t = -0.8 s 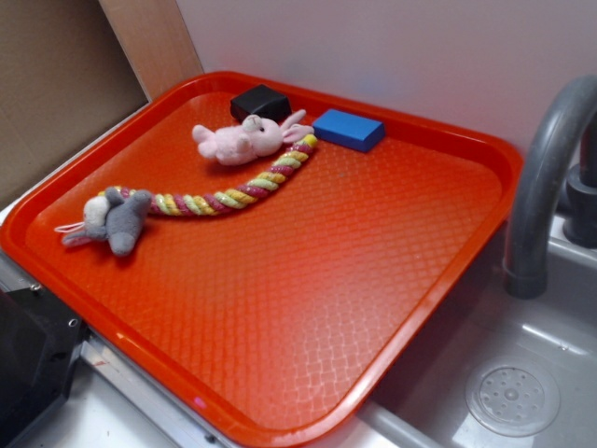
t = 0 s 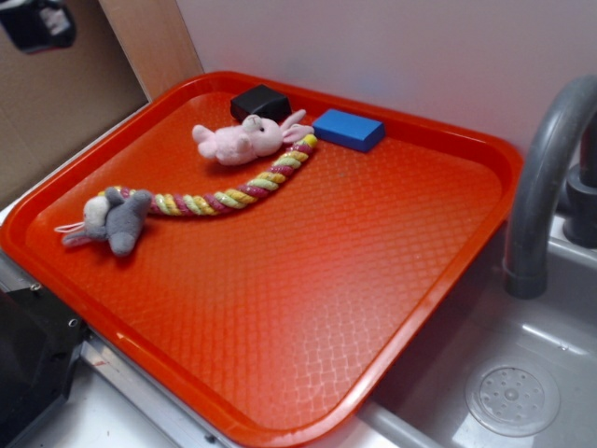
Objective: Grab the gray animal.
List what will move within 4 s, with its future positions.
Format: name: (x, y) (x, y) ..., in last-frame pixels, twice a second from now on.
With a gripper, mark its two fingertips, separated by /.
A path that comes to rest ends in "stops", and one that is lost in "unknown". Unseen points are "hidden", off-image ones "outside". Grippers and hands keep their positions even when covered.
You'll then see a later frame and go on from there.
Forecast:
gray plush rabbit: (112, 220) (112, 220) (112, 220) (112, 221) (116, 223) (123, 231) (125, 213) (117, 145) (110, 77)
multicolored twisted rope: (222, 201) (222, 201) (222, 201) (222, 201) (225, 205) (229, 212) (232, 217) stops
black robot gripper: (0, 79)/(43, 47) (25, 135)/(68, 98) (49, 191)/(93, 149) (71, 237)/(115, 192) (79, 247)/(124, 198) (86, 261)/(131, 209) (90, 236)/(132, 192) (84, 160)/(134, 127) (78, 84)/(136, 62)

